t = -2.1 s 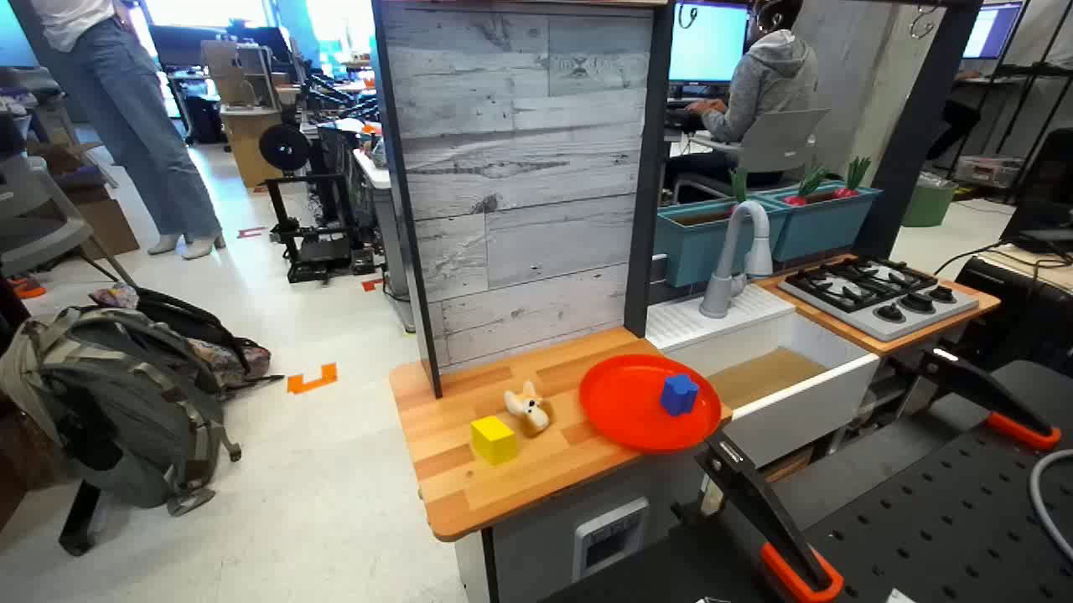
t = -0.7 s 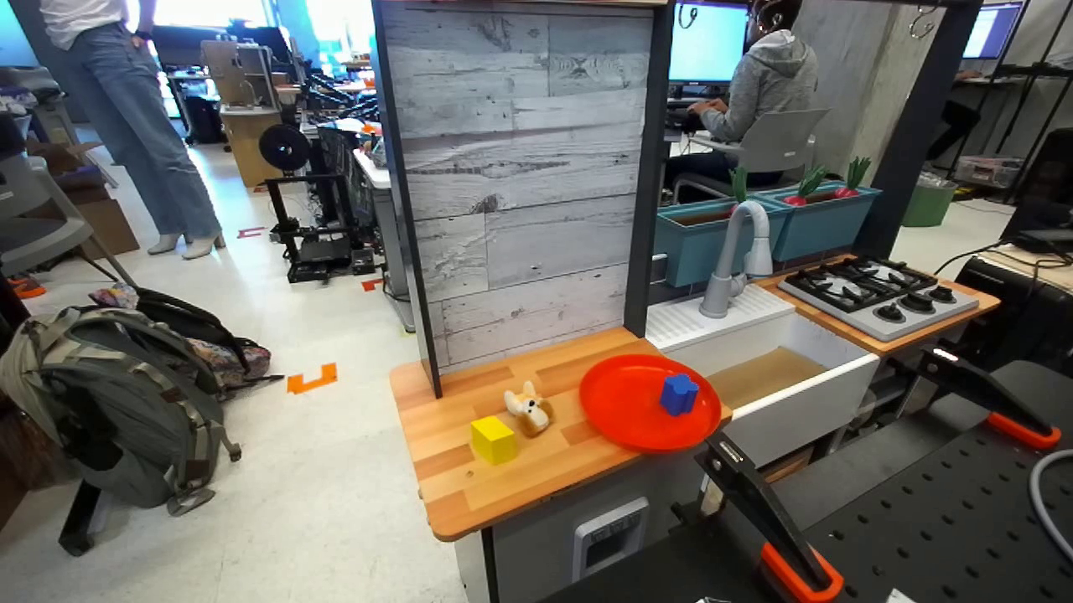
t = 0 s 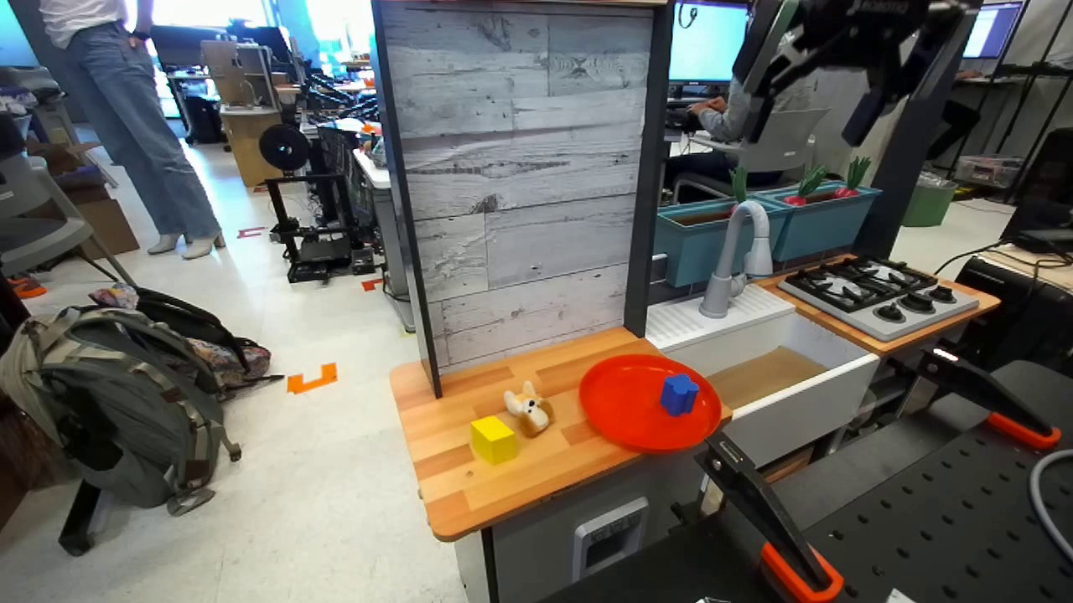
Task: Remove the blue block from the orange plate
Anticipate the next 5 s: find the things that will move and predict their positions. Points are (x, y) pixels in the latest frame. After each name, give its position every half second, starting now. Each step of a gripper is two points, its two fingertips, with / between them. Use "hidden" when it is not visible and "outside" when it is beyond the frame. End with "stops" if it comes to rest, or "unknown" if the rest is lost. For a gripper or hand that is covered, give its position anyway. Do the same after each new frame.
blue block: (679, 395) (679, 395) (679, 395) (679, 395) (679, 395) (682, 393) (687, 387) (677, 387) (649, 387) stops
orange plate: (650, 402) (650, 402) (650, 402) (650, 402) (650, 402) (650, 401) (650, 400) (640, 401) (612, 404) stops
gripper: (846, 141)/(753, 140) (797, 240)/(716, 236) (801, 248)/(720, 246) (786, 336)/(710, 341) (750, 371)/(681, 378) (724, 387)/(681, 392) (709, 386)/(704, 387) (725, 382)/(694, 387) (731, 370)/(670, 379) (710, 371)/(648, 378) (691, 368)/(629, 375)

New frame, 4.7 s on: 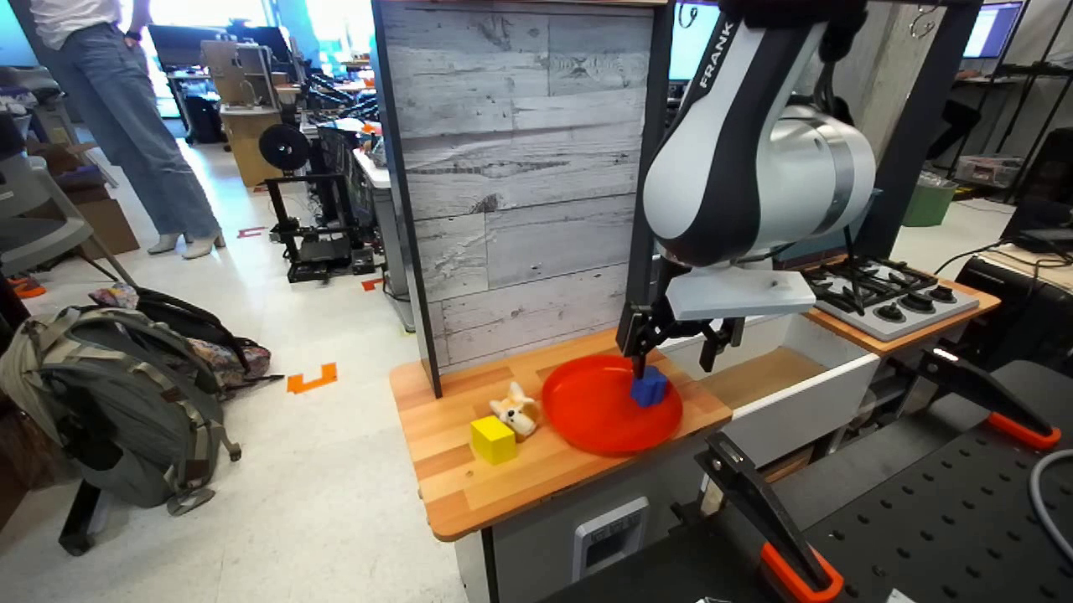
blue block: (649, 387) (649, 387) (649, 387) (645, 384) (640, 381) (643, 378) (673, 378) (702, 377) (721, 378) (719, 387) (709, 391)
gripper: (702, 369)/(640, 376) (684, 368)/(622, 373) (684, 367)/(622, 369) (671, 381)/(626, 383) (661, 385)/(632, 386) (649, 375)/(619, 376) (681, 373)/(649, 374) (721, 377)/(688, 377) (741, 377)/(709, 377) (737, 389)/(706, 388) (726, 394)/(695, 393)

